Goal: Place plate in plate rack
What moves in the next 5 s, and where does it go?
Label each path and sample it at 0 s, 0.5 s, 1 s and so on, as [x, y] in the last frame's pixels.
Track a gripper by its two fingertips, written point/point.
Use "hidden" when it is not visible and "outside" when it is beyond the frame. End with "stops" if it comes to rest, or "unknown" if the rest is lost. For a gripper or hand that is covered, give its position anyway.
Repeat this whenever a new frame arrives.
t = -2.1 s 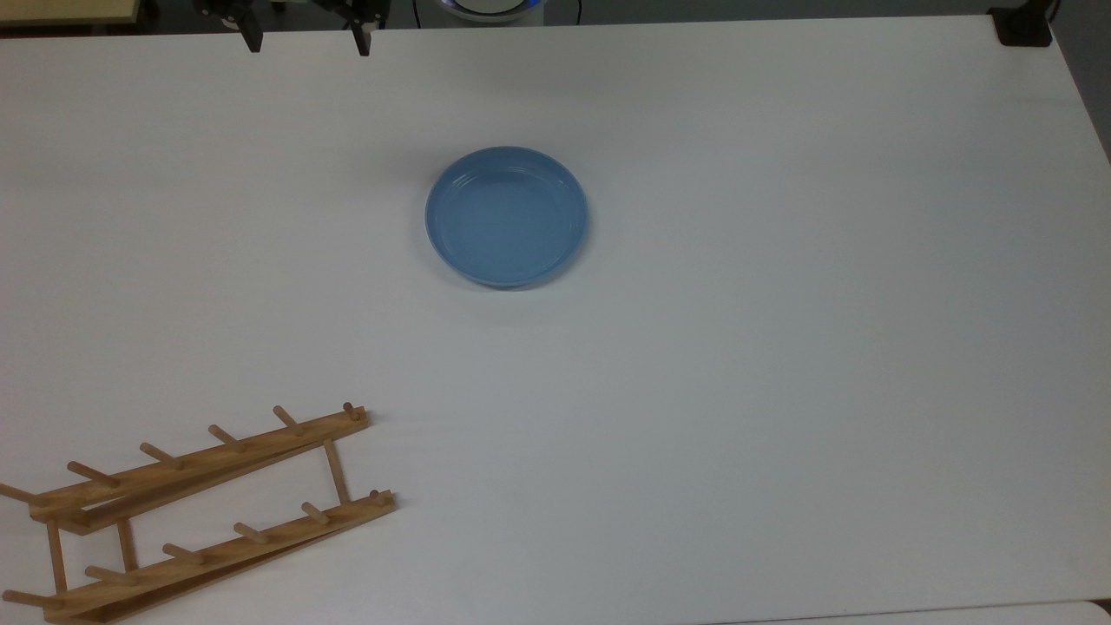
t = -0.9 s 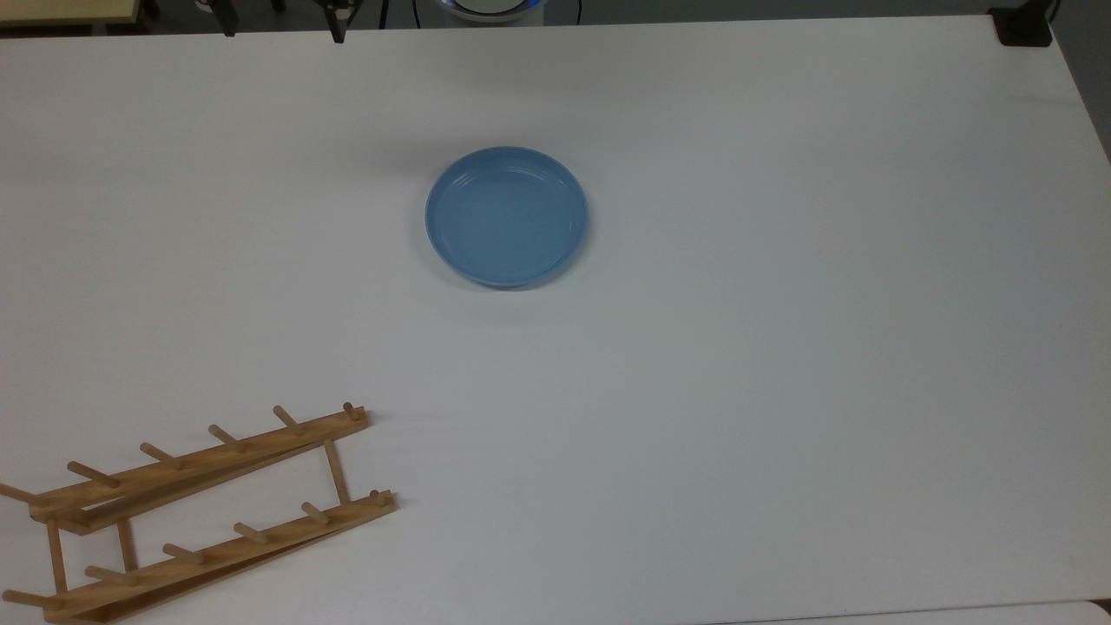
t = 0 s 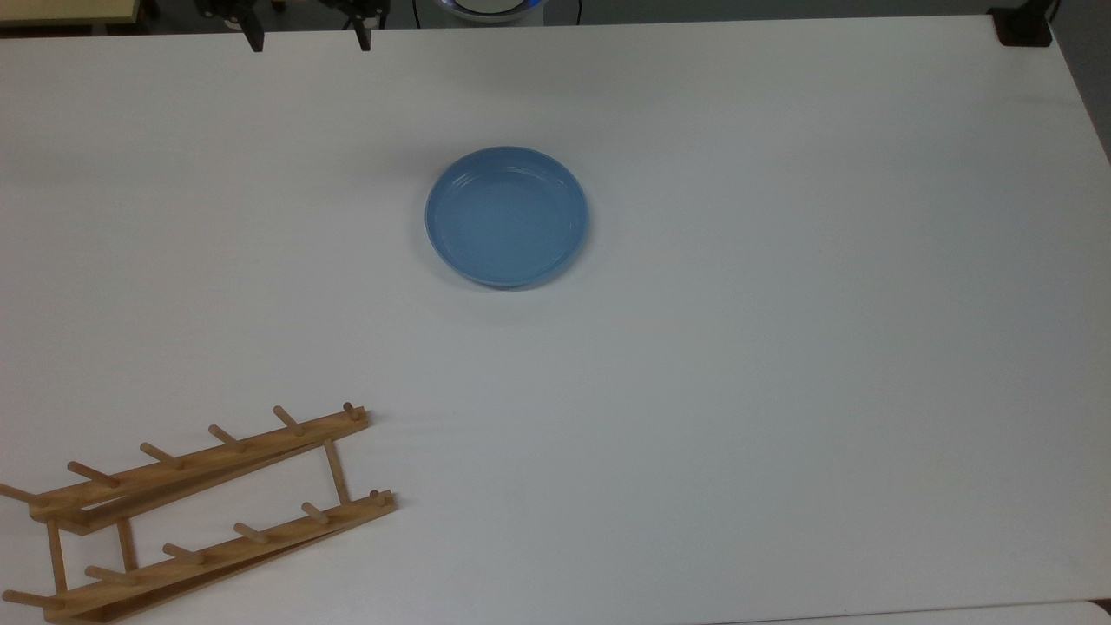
blue plate: [507, 217] [507, 217] [507, 217] [507, 217] [507, 217] [507, 217] [510, 223] [509, 230] [471, 242] [388, 274] [260, 322]
gripper: [265, 45]/[363, 45] [345, 96]/[431, 88] [368, 161]/[431, 149] [381, 204]/[430, 194] [403, 238]/[446, 228] [422, 246]/[455, 237] [433, 250]/[446, 247] [434, 248]/[442, 246] [404, 235]/[409, 234] [300, 267]/[306, 266] [154, 265]/[162, 266]

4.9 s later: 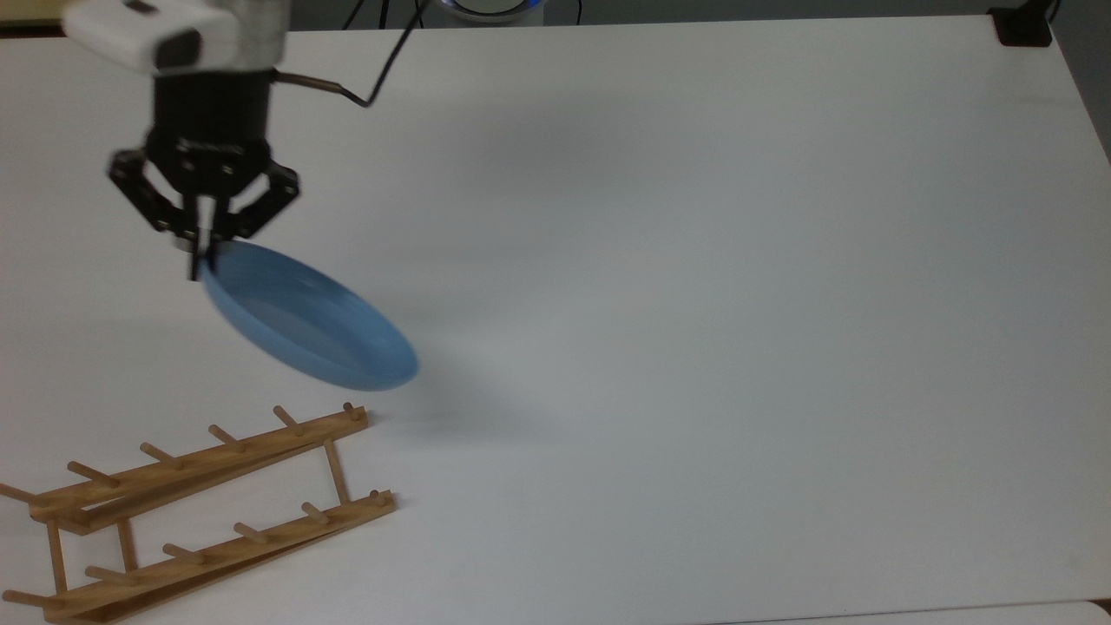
blue plate: [309, 314] [125, 344] [49, 384] [26, 394] [46, 421] [49, 438] [69, 463] [88, 480] [101, 490] [102, 504] [102, 507]
gripper: [197, 276]/[204, 276] [4, 273]/[13, 275] outside outside outside outside outside [6, 391]/[13, 395] [26, 403]/[32, 407] [11, 396]/[50, 417] [14, 389]/[82, 431]

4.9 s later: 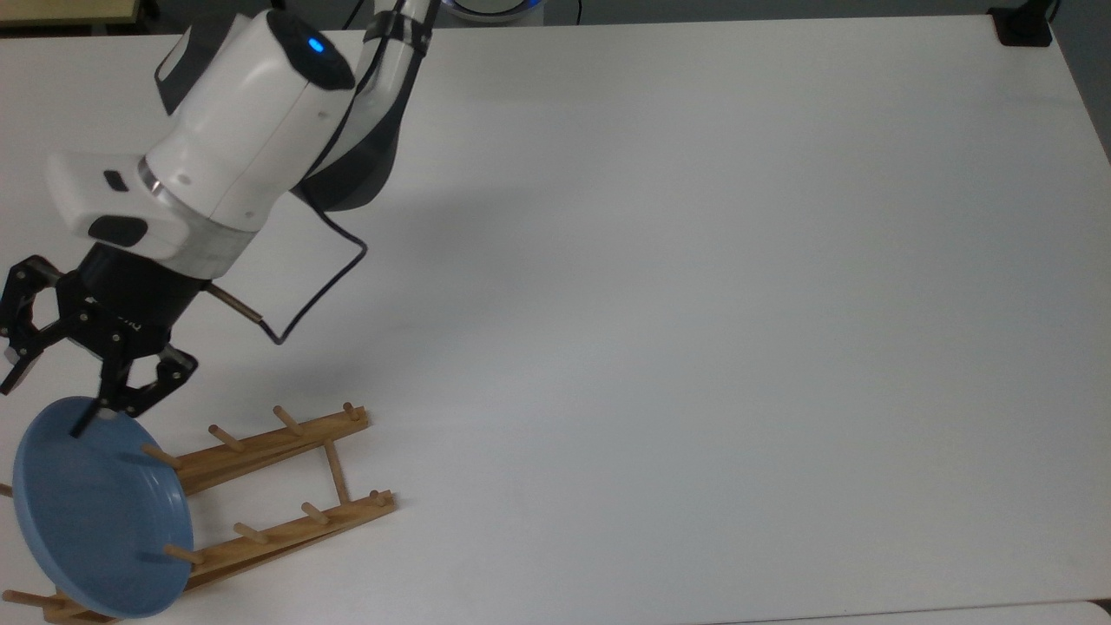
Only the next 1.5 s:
gripper: [11, 392]/[68, 427] [124, 305]/[229, 367] [331, 189]/[420, 226] [312, 81]/[406, 99]

